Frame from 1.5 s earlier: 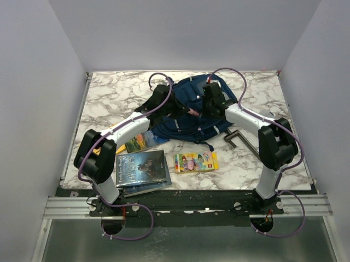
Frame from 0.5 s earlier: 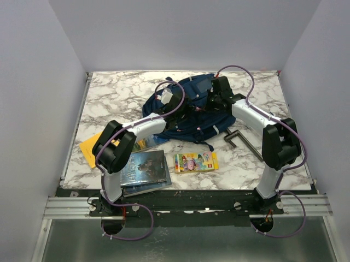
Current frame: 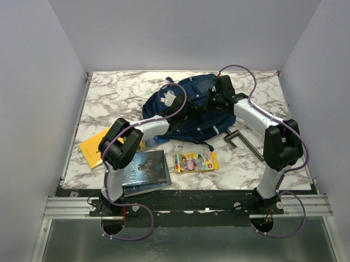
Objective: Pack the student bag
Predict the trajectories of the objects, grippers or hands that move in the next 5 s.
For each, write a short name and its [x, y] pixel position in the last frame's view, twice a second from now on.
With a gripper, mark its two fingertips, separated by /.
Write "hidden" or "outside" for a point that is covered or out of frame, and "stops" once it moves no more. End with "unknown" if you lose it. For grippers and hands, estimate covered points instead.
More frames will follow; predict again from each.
robot's left gripper: [197, 111]/[200, 107] [192, 112]/[203, 104] [174, 112]/[185, 104] [136, 101]/[151, 97] [133, 107]/[148, 102] [135, 110]/[150, 105] [137, 110]/[150, 105] [138, 110]/[151, 105] [141, 113]/[154, 107] [152, 119]/[163, 113] [159, 124]/[171, 119]
robot's right gripper: [202, 109]/[202, 109] [202, 111]/[202, 111] [197, 112]/[207, 112] [180, 120]/[194, 116] [192, 117]/[197, 115] [208, 114]/[210, 114] [209, 115]/[216, 114] [198, 103]/[201, 103] [200, 113]/[205, 112] [186, 120]/[197, 119] [180, 133]/[191, 133]

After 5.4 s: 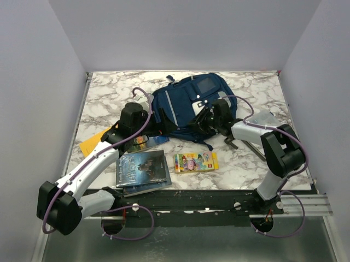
navy blue backpack: [192, 109] [192, 109] [192, 108] [194, 109] [195, 110] [196, 110] [197, 109] [198, 109] [200, 103] [203, 104] [204, 105]
robot's left gripper: [163, 128]/[177, 127] [164, 132]/[178, 133] [165, 134]/[180, 132] [182, 124]/[188, 122] [182, 127]/[188, 126] [182, 124]/[187, 123] [181, 123]/[185, 122] [177, 122]/[177, 122] [180, 123]/[180, 123] [187, 128]/[187, 128] [193, 131]/[193, 131]
robot's right gripper: [188, 123]/[192, 128] [190, 120]/[192, 125] [190, 117]/[190, 117] [192, 119]/[192, 119] [193, 120]/[193, 120] [193, 119]/[193, 119] [194, 119]/[194, 119] [195, 118]/[195, 118] [205, 111]/[206, 111] [214, 109]/[220, 111] [204, 118]/[209, 125]

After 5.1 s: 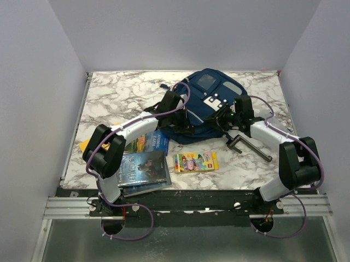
navy blue backpack: [204, 106] [201, 103] [198, 102] [198, 103] [199, 105] [199, 106] [199, 104] [197, 103] [193, 104] stops
robot's left gripper: [194, 132]/[194, 132] [191, 126]/[191, 126] [191, 120]/[191, 120] [191, 128]/[191, 128] [193, 131]/[193, 131] [192, 130]/[192, 130] [178, 123]/[178, 123] [185, 124]/[185, 124] [191, 128]/[191, 128] stops
robot's right gripper: [205, 119]/[207, 123] [208, 116]/[208, 116] [211, 107]/[211, 107] [220, 114]/[228, 118] [205, 121]/[209, 128] [204, 124]/[204, 124] [210, 118]/[210, 118] [220, 108]/[220, 109] [223, 114]/[233, 118] [199, 118]/[202, 126] [198, 123]/[198, 123]

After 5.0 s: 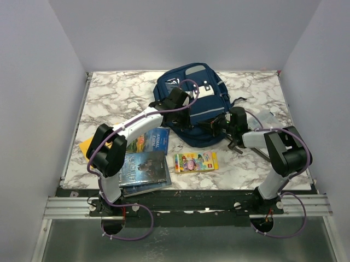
yellow crayon box: [196, 162] [196, 162] [196, 162] [196, 162] [196, 162] [195, 161] [192, 160] [189, 160] [187, 157] stops
robot's left gripper: [191, 129]/[191, 129] [181, 123]/[181, 123] [175, 118]/[175, 118] [166, 119]/[177, 114] [182, 120]/[194, 119] [183, 121]/[196, 121] [182, 122]/[196, 122] [185, 123]/[199, 124] [194, 125]/[209, 139] [181, 154]/[195, 169] [181, 153]/[194, 165]
robot's right gripper: [198, 123]/[198, 123] [198, 120]/[198, 120] [203, 116]/[203, 116] [209, 128]/[219, 131] [216, 170]/[221, 172] [215, 167]/[216, 168] [216, 160]/[219, 163] [211, 164]/[211, 164] [207, 155]/[207, 155] stops

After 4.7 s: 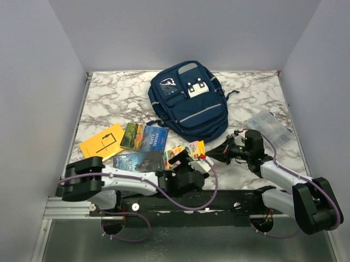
yellow crayon box: [185, 154] [187, 158] [188, 160] [186, 159] [184, 157] [184, 155] [185, 151] [188, 136] [188, 134] [192, 139] [196, 141]
robot's left gripper: [181, 155]/[195, 169] [178, 154]/[192, 165] [164, 147]/[182, 153] [170, 151]/[186, 158] [179, 160]/[193, 173] [179, 153]/[191, 165] [174, 153]/[180, 158] [178, 154]/[180, 156] [176, 135]/[179, 136] [188, 148]/[189, 149] [191, 149]/[191, 150]
robot's right gripper: [206, 153]/[206, 153] [207, 153]/[207, 153] [209, 164]/[211, 165] [207, 164]/[207, 164] [205, 161]/[205, 161] [205, 158]/[205, 158] [205, 157]/[205, 157] [210, 135]/[214, 138] [211, 127]/[217, 129] [199, 149]/[198, 148] [203, 153]/[200, 153]

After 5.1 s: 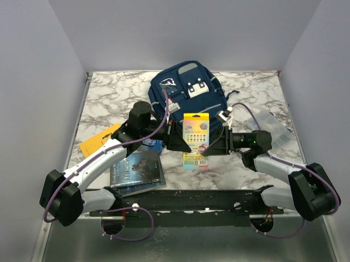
yellow crayon box: [196, 141] [197, 139] [203, 133] [228, 123] [236, 124] [233, 127] [229, 122] [222, 122] [218, 122] [216, 125] [213, 119]
robot's left gripper: [191, 149]/[191, 150] [192, 147]/[193, 148] [174, 134]/[184, 135] [183, 117]/[199, 123] [191, 114]/[205, 126] [191, 112]/[200, 121] [197, 108]/[197, 108] [202, 109]/[202, 109] stops
robot's right gripper: [203, 153]/[200, 153] [200, 149]/[200, 149] [199, 138]/[200, 139] [226, 128]/[227, 129] [234, 128]/[234, 129] [232, 132]/[232, 134] [228, 131]/[228, 132] [221, 127]/[221, 128] [216, 125]/[216, 127] [216, 129]/[216, 130] [213, 122]/[213, 123]

